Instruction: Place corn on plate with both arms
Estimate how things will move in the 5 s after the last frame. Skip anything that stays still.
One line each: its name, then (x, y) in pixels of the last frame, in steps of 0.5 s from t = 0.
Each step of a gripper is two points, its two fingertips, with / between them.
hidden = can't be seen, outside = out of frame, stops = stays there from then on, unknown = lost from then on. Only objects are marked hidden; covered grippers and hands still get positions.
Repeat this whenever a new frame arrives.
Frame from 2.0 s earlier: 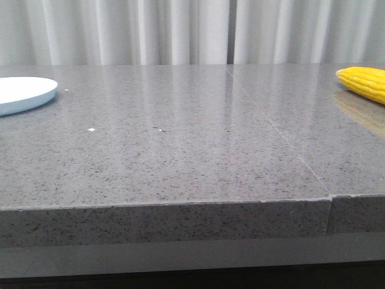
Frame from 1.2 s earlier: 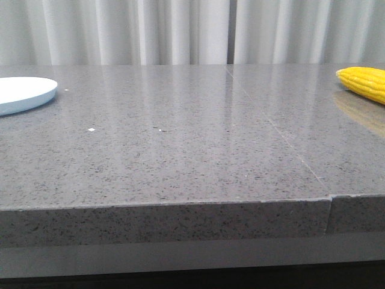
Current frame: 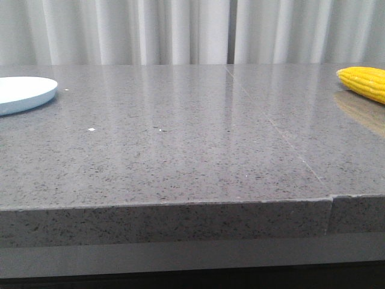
light blue plate: (1, 96) (1, 96) (1, 96) (1, 96) (1, 96) (1, 96) (1, 96) (3, 96) (44, 95) (99, 94) (153, 92)
robot's left gripper: outside outside outside outside outside outside outside outside outside (72, 19)/(73, 18) (117, 62)/(117, 62)

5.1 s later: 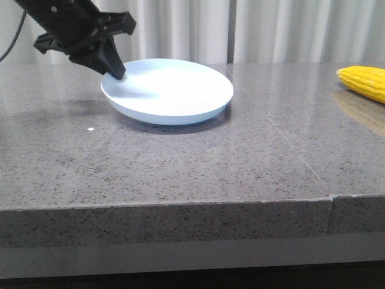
light blue plate: (167, 92) (168, 104) stops
robot's left gripper: (118, 69)/(118, 69) (115, 82)/(123, 81) (104, 44)/(128, 40) outside outside outside stops
robot's right gripper: outside outside outside outside outside outside outside outside outside outside (361, 71)/outside

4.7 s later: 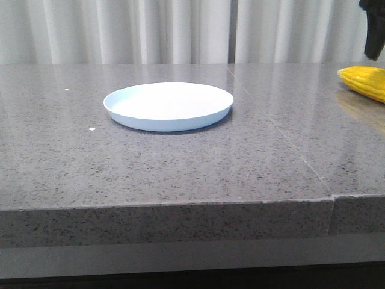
yellow corn cob: (373, 85) (373, 85) (373, 84) (343, 12) (251, 43) (175, 74) (172, 95) stops
robot's right gripper: (375, 49)/outside (354, 85)/outside (358, 91)/(383, 91) (320, 18)/(345, 17) (180, 6)/(208, 13) (151, 75)/(177, 81) (145, 90)/(181, 97) (156, 27)/(197, 34) outside outside outside

